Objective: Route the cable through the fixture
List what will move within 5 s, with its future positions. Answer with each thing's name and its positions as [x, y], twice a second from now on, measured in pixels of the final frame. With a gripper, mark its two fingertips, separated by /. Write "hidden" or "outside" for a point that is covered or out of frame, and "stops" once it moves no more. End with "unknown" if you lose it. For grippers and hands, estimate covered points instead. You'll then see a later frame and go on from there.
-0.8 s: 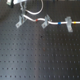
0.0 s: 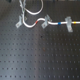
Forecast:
white cable with colored bands: [39, 19] [38, 20] [38, 20] [38, 20] [38, 20] [38, 21] [38, 21] [38, 21] stops
robot gripper: [23, 12]/[24, 12] [19, 10]/[21, 10] [18, 10]/[20, 10] [18, 12]/[19, 11] [18, 15]/[19, 14] [19, 16]/[21, 15] [20, 16]/[22, 15] stops

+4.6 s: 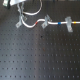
white cable with colored bands: [39, 21] [39, 21] [39, 20] [39, 20] [39, 20] [39, 20] [39, 20] [39, 20] [39, 20] [40, 20] [40, 20]
robot gripper: [21, 16]/[22, 16] [20, 16]/[22, 16] [20, 16]/[22, 16] [20, 16]/[22, 16] [21, 16]/[22, 17] [22, 16]/[23, 17] [22, 17]/[23, 18] [23, 17]/[24, 18] [25, 17]/[26, 19] [28, 18]/[29, 19] [30, 18]/[30, 20]

